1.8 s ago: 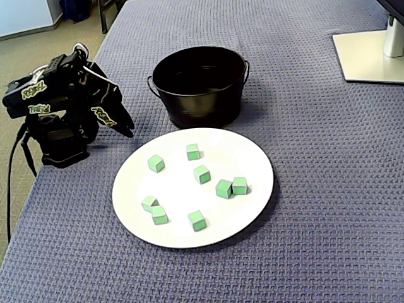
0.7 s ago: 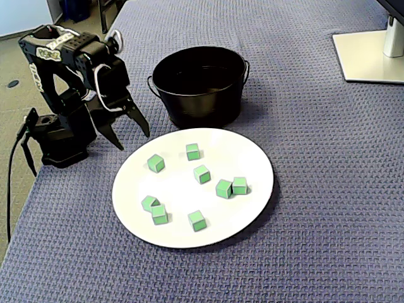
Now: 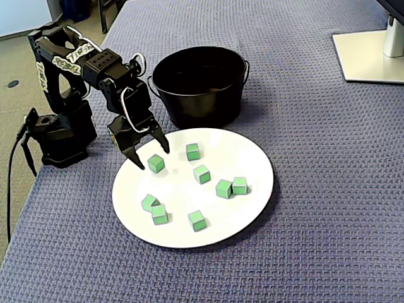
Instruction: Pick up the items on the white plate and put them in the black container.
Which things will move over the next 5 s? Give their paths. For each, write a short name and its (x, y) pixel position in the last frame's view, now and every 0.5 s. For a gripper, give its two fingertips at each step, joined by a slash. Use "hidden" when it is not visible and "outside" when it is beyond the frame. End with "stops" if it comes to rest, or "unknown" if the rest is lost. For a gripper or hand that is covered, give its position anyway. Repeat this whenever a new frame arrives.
green cube: (156, 163) (154, 166) (156, 160) (173, 126) (189, 92) hidden hidden hidden hidden hidden hidden
gripper: (144, 173)/(159, 166) (149, 180)/(163, 172) (148, 174)/(150, 173) (167, 50)/(167, 47) (197, 76)/(198, 74) (196, 92)/(203, 80) (167, 85)/(187, 69) (161, 151)/(186, 154) (166, 161)/(192, 163) (174, 157)/(193, 158) (175, 160)/(188, 160)

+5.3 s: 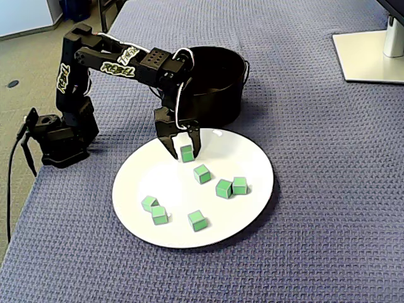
green cube: (187, 153) (174, 114) (160, 46) (176, 64) hidden hidden hidden hidden hidden hidden hidden
green cube: (202, 174) (202, 174) (202, 174) (202, 174) (202, 174) (202, 174) (202, 174) (202, 174) (202, 174) (201, 174) (192, 153)
gripper: (175, 161)/(181, 161) (176, 153)/(179, 152) (159, 51)/(161, 49) (181, 76)/(182, 74) (186, 95)/(192, 87) (162, 75)/(183, 55) (168, 147)/(193, 134) (181, 186)/(205, 179) (188, 189)/(209, 183) (191, 191)/(204, 187) (191, 187)/(193, 187)

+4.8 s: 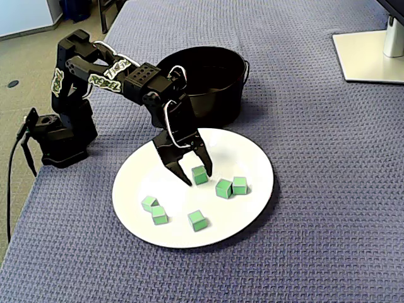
green cube: (200, 175) (181, 120) (168, 75) (182, 69) (192, 82) (198, 90) stops
gripper: (191, 189)/(199, 186) (191, 176)/(193, 175) (162, 60)/(164, 58) (185, 78)/(186, 76) (192, 97)/(200, 86) (169, 97)/(186, 82) (120, 154)/(143, 144) (120, 193)/(141, 195) (123, 198)/(143, 206) (129, 199)/(147, 207) (132, 203)/(141, 207)

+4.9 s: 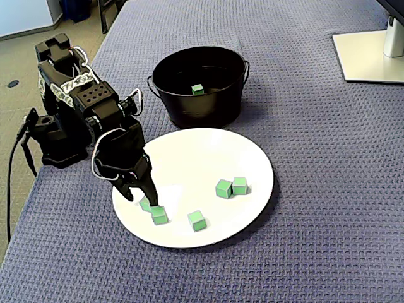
green cube: (148, 203) (149, 166) (150, 128) (174, 56) (198, 0) hidden hidden hidden hidden hidden hidden
gripper: (131, 202)/(142, 207) (132, 203)/(135, 204) (131, 183)/(133, 183) (192, 13)/(192, 10) (200, 36)/(200, 34) (199, 80)/(207, 64) (182, 42)/(195, 20) (120, 163)/(137, 164) (124, 211)/(142, 221) (141, 223)/(164, 225) (147, 214)/(173, 214)

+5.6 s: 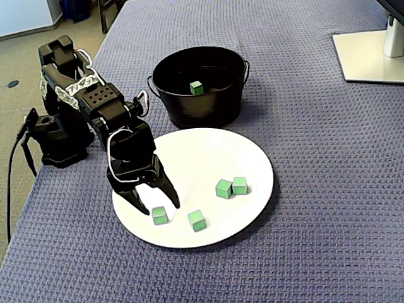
green cube: (159, 215) (160, 216) (149, 197) (160, 111) (180, 54) (180, 76) hidden hidden hidden hidden hidden
gripper: (149, 218)/(165, 217) (151, 220)/(154, 219) (149, 216)/(151, 216) (165, 103)/(167, 101) (176, 66)/(177, 64) (179, 87)/(181, 83) (172, 71)/(192, 47) (141, 121)/(166, 122) (151, 176)/(164, 195) (162, 200)/(175, 222) (174, 211)/(188, 230)

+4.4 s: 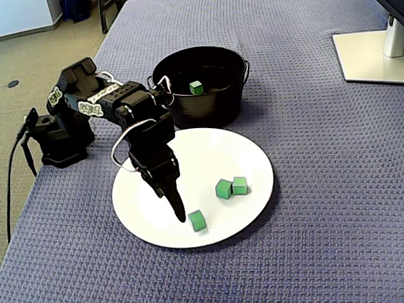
green cube: (197, 220) (197, 220) (198, 222) (197, 221) (196, 220) (194, 217) (194, 217) (193, 218) (194, 211) (194, 185) (190, 89)
gripper: (160, 197)/(171, 220) (172, 208)/(185, 228) (177, 214)/(189, 230) (182, 215)/(190, 226) (184, 217)/(188, 223) (182, 221)/(182, 221) (179, 212)/(186, 228) (183, 211)/(189, 226) (186, 211)/(187, 213) (191, 201)/(193, 202) (193, 89)/(195, 87)

